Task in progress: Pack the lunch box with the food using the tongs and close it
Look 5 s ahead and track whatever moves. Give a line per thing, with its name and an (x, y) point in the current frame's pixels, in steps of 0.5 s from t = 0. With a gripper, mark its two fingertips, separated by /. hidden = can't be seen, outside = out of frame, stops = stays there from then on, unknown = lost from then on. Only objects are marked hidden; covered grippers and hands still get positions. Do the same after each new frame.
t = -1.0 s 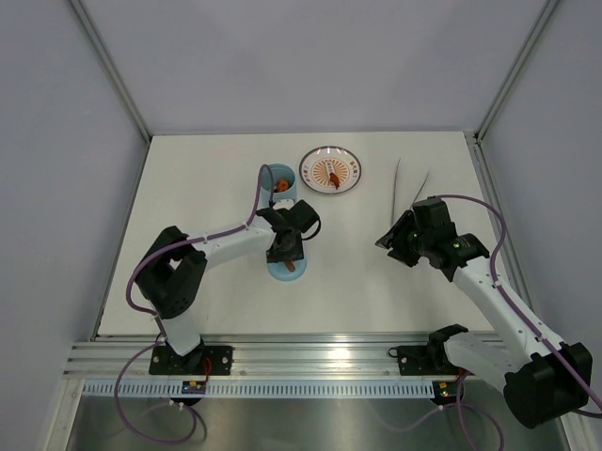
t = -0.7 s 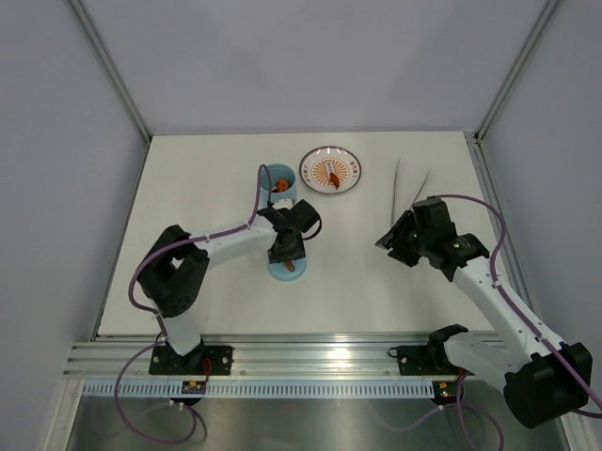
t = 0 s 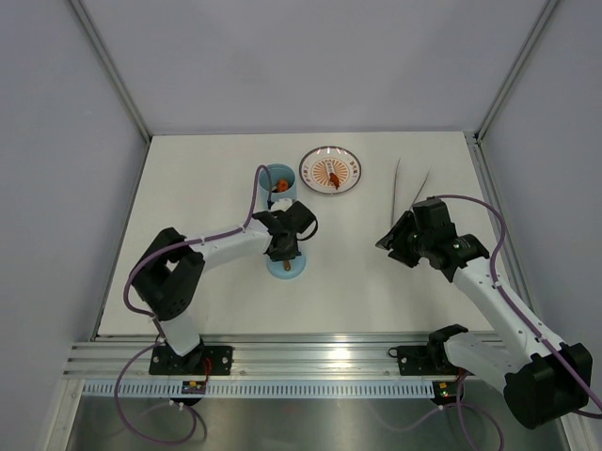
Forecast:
blue lid with brown strap: (286, 261) (282, 237) (280, 184) (272, 173) (275, 176) (277, 177) (277, 177) (276, 185) (274, 198) (270, 208) (267, 213)
blue cylindrical lunch box: (279, 195) (279, 195) (279, 195) (279, 195) (279, 194) (280, 193) (280, 193) (278, 201) (276, 213) (272, 223) (268, 228)
robot's left gripper: (286, 256)/(286, 256) (286, 236)/(287, 236) (279, 164)/(280, 164) (272, 166)/(272, 166) (275, 169)/(276, 169) (278, 170)/(278, 170) (277, 173)/(278, 173) (277, 179)/(277, 179) (273, 196)/(273, 196) (271, 203)/(272, 203) (267, 207)/(268, 207)

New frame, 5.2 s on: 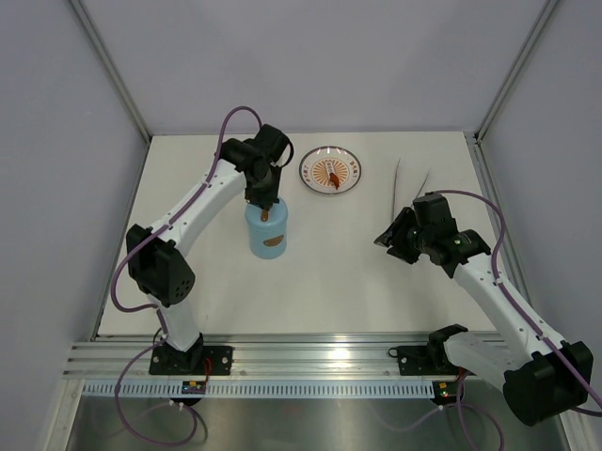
robot's left gripper: (267, 207)/(268, 207) (260, 211)/(269, 212) (256, 209)/(272, 211) (252, 194)/(270, 195) (259, 200)/(275, 201) (254, 180)/(271, 181) (257, 207)/(272, 207) (256, 189)/(272, 189) (261, 199)/(276, 199) (252, 187)/(269, 187) (261, 202)/(277, 202)

